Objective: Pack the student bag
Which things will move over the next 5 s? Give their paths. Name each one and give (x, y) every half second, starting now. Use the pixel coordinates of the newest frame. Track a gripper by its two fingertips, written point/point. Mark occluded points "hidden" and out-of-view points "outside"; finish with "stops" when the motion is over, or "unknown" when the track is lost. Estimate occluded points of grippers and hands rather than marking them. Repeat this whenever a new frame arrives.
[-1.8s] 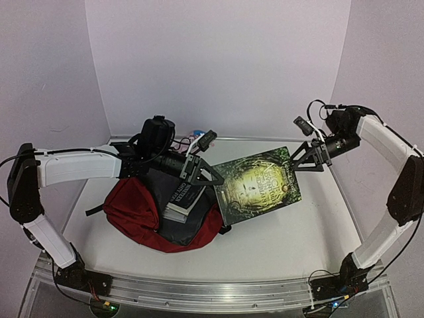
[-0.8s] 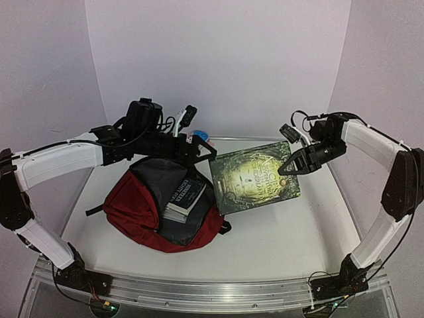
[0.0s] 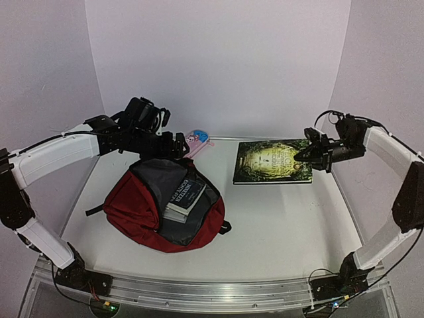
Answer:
green hardcover book: (273, 162) (247, 167) (221, 172) (212, 179) (197, 183) (186, 187) (180, 191) (176, 192) (173, 193) (170, 193) (164, 193)
red backpack: (164, 206) (164, 206) (164, 206) (164, 204) (158, 203) (152, 202) stops
black paperback book: (185, 195) (185, 195) (185, 195) (184, 196) (174, 198) (167, 198) stops
grey book: (176, 207) (176, 207) (176, 207) (176, 207) (169, 207) (164, 207) stops
left gripper: (189, 150)/(181, 136) (171, 152)/(164, 140) (153, 155)/(147, 144) (153, 156)/(149, 153) (155, 147)/(152, 146) (157, 142)/(155, 142) (161, 139)/(158, 139) (164, 141)/(161, 141) (167, 142)/(165, 142) stops
right gripper: (293, 157)/(295, 160) (265, 163)/(267, 166) (237, 170)/(239, 172) (227, 177)/(229, 180) (211, 183)/(213, 185) (200, 186)/(202, 188) (192, 189)/(194, 192) (189, 188)/(195, 194) (187, 188)/(197, 196) (184, 193)/(193, 198) (178, 187)/(187, 191)

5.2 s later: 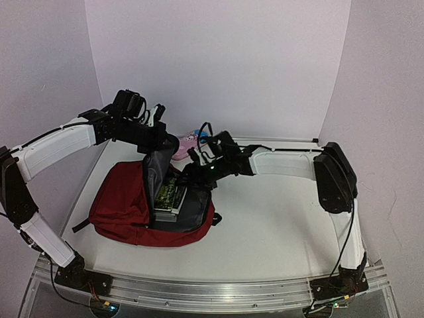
green hardcover book: (161, 193) (161, 193) (163, 193) (221, 190) (221, 191) (223, 192) (224, 194) (236, 192) (249, 190) (253, 189) (253, 189)
red backpack: (152, 202) (152, 202) (155, 201) (212, 196) (214, 197) (213, 202) (213, 204) (226, 198) (239, 192) (244, 190) (244, 190)
black paperback book: (170, 197) (170, 197) (174, 197) (234, 198) (230, 206) (231, 206) (231, 207) (239, 204) (248, 200) stops
grey book: (163, 207) (163, 207) (166, 207) (218, 203) (215, 203) (216, 203) (217, 204) (228, 200) (241, 196) (245, 194) (245, 194)
left gripper: (170, 141)/(167, 141) (170, 141)/(167, 141) (173, 140)/(170, 140) (203, 136)/(200, 136) (204, 138)/(201, 138) (179, 169)/(187, 156) (176, 191)/(182, 179) (182, 178)/(189, 167) (188, 163)/(198, 155) (178, 157)/(189, 146) (171, 158)/(181, 145)
right gripper: (176, 184)/(184, 187) (189, 178)/(197, 181) (207, 189)/(210, 191) (269, 194)/(272, 196) (250, 210)/(254, 213) (244, 173)/(249, 177) (231, 175)/(237, 178) (251, 174)/(257, 178) (271, 172)/(279, 177) (279, 166)/(290, 173) (281, 160)/(295, 169)

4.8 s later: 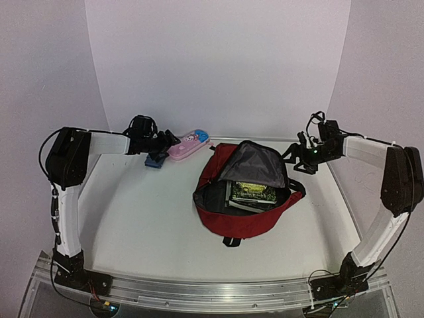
pink pencil case: (189, 144) (190, 144) (192, 143) (185, 145) (186, 114) (226, 128) (241, 140) (240, 145) (231, 158) (213, 167) (199, 193)
left gripper: (170, 155)/(181, 141) (173, 162)/(181, 150) (176, 155)/(180, 149) (169, 155)/(172, 151) (164, 128)/(167, 123) (194, 139)/(198, 135) (206, 150)/(211, 145) (206, 152)/(205, 148) (205, 162)/(202, 164) (195, 173)/(192, 175) (187, 197)/(185, 198)
right gripper: (280, 159)/(293, 169) (283, 162)/(298, 170) (283, 162)/(299, 170) (282, 160)/(297, 169) (282, 136)/(293, 148) (267, 129)/(276, 140) (258, 133)/(265, 137) (260, 135)/(264, 139) (253, 144)/(256, 146) (249, 138)/(258, 142) (259, 147)/(271, 152)

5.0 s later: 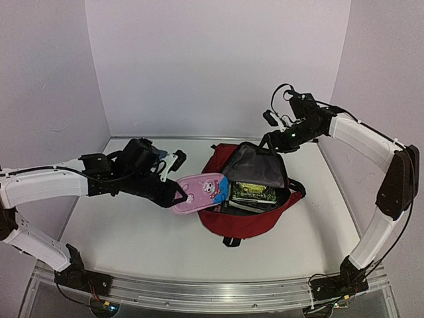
pink pencil case: (199, 193) (211, 191) (217, 186) (219, 183) (219, 182) (217, 181) (217, 178) (219, 179) (221, 182) (219, 186) (218, 188)
left gripper: (187, 197)/(185, 198) (213, 195)/(217, 193) (216, 197)/(224, 197) (216, 192)/(224, 193) (214, 189)/(222, 191) (212, 188)/(220, 189) (210, 185)/(218, 187) (214, 185)/(223, 186) (219, 180)/(229, 182) (216, 180)/(230, 182) (213, 180)/(227, 180)
right gripper: (259, 147)/(271, 152) (258, 159)/(272, 161) (258, 161)/(272, 163) (246, 172)/(260, 175) (242, 174)/(253, 179) (243, 168)/(250, 173) (242, 166)/(249, 171) (243, 164)/(249, 168) stops

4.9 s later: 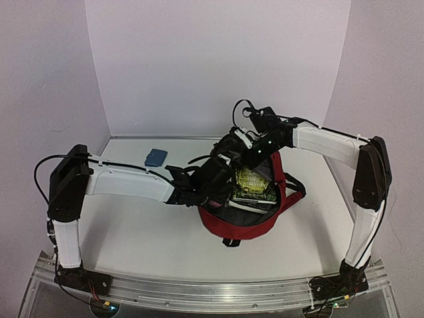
left gripper: (212, 182)/(229, 184) (215, 175)/(223, 169) (216, 170)/(218, 160) (213, 169)/(215, 160) (210, 167)/(212, 160) (205, 166)/(206, 162) (200, 169)/(200, 166) (205, 173)/(205, 171) (205, 175)/(205, 173) (204, 177)/(204, 175) (200, 180)/(200, 178)
right gripper: (242, 163)/(247, 167) (249, 160)/(255, 162) (255, 162)/(261, 164) (259, 175)/(265, 179) (263, 189)/(270, 193) (264, 193)/(270, 197) (259, 183)/(263, 183) (244, 171)/(248, 172) (230, 171)/(238, 172) (221, 173)/(230, 176) (217, 175)/(224, 179)

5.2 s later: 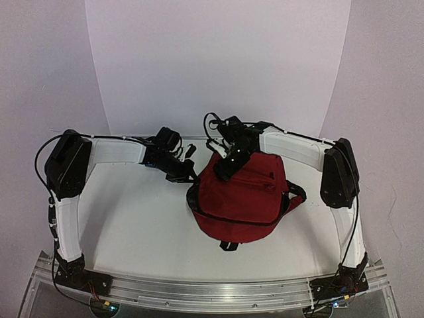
left gripper: (198, 182)/(198, 180) (201, 182)/(201, 180) (201, 183)/(201, 180) (201, 188)/(201, 186) (197, 188)/(197, 186) (189, 181)/(189, 179) (187, 178)/(186, 176) (187, 179)/(186, 177) (186, 179)/(185, 177) (185, 180)/(185, 178) (190, 182)/(191, 179)
right gripper: (216, 176)/(223, 180) (214, 173)/(219, 176) (215, 172)/(218, 174) (212, 173)/(216, 175) (207, 181)/(211, 181) (202, 193)/(205, 194) (198, 198)/(202, 199) (196, 199)/(200, 200) (197, 200)/(201, 200) (198, 200)/(201, 201) (200, 197)/(203, 198)

